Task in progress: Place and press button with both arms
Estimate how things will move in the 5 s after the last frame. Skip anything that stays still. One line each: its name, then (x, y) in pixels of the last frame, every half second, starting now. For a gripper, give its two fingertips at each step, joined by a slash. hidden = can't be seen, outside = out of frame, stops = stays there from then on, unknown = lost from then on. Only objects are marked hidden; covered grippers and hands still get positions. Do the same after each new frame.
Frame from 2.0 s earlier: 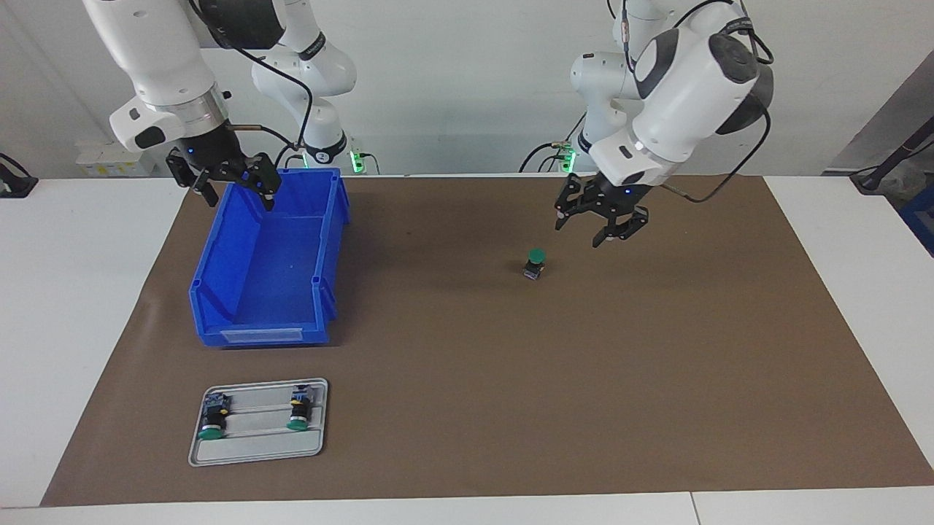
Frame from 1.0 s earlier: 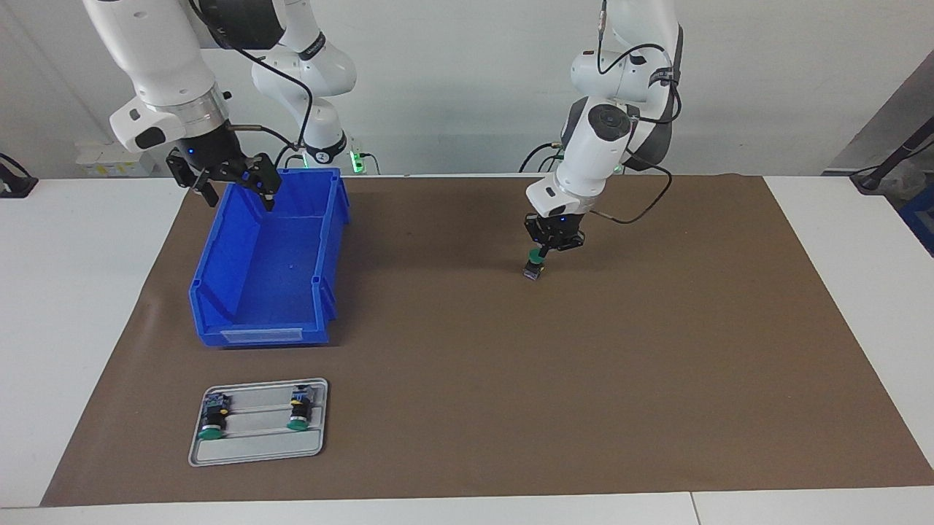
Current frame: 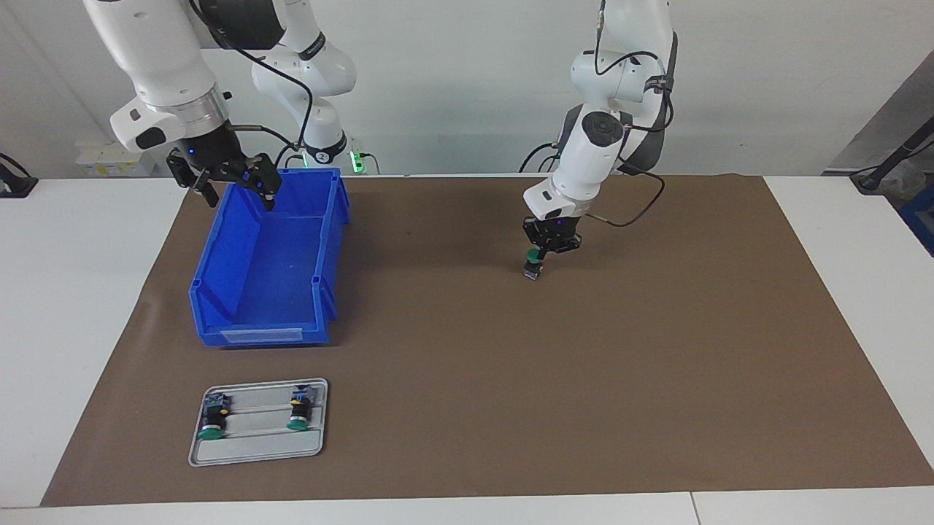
robot's left gripper: (540, 257)/(540, 257) (540, 255)/(540, 255) (539, 256)/(539, 257) (576, 258)/(576, 258) (644, 250)/(667, 254) (663, 223)/(714, 228) (667, 224)/(717, 227) stops
robot's right gripper: (216, 202)/(268, 206) (216, 202)/(268, 206) (216, 202)/(268, 206) (221, 202)/(273, 206) (256, 200)/(307, 205) (349, 205)/(394, 212) (432, 213)/(473, 223) (485, 227)/(520, 241) (512, 246)/(544, 260) (522, 254)/(554, 266) (518, 257)/(547, 269)

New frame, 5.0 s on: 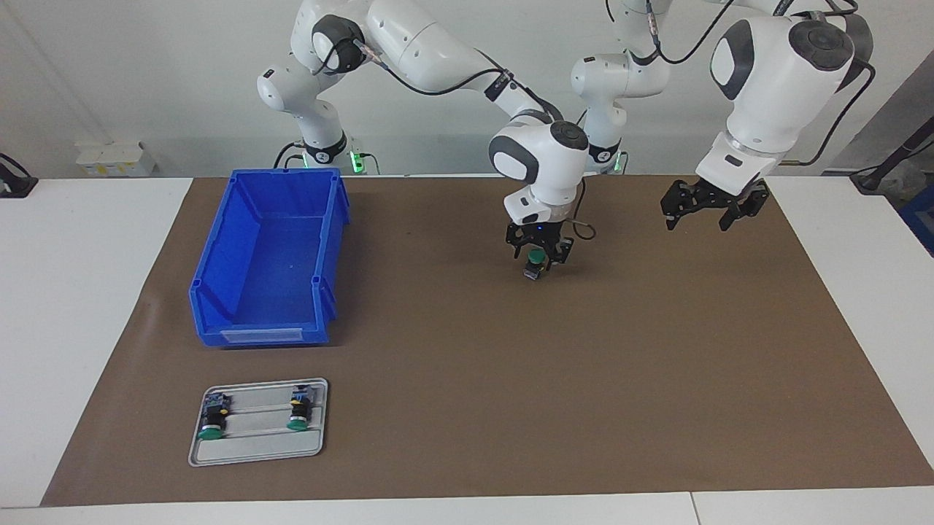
green push button: (534, 264) (534, 263) (516, 262) (466, 256) (371, 249) (294, 258) (261, 287) (269, 308) (277, 309) stops
robot's right gripper: (517, 257)/(547, 269) (525, 261)/(541, 267) (527, 261)/(541, 267) (467, 254)/(482, 260) (374, 247)/(390, 252) (290, 257)/(308, 259) (249, 284)/(267, 283) (261, 311)/(278, 309) (269, 315)/(286, 313) (257, 315)/(293, 311) (241, 297)/(284, 297)

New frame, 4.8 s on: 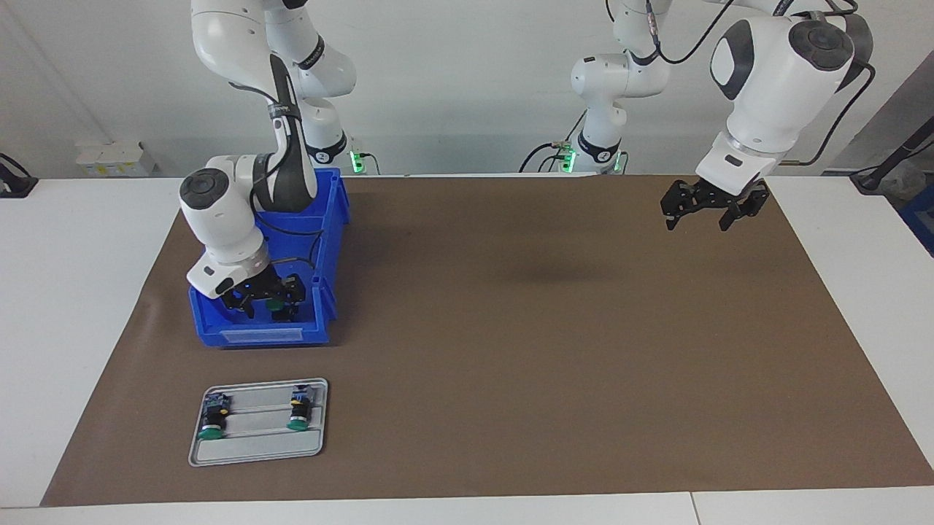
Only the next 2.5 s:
robot's right gripper: (246, 309)/(289, 307) (229, 269)/(275, 271) (197, 215)/(249, 218) (193, 196)/(246, 199) (201, 200)/(253, 202) (201, 200)/(254, 203)

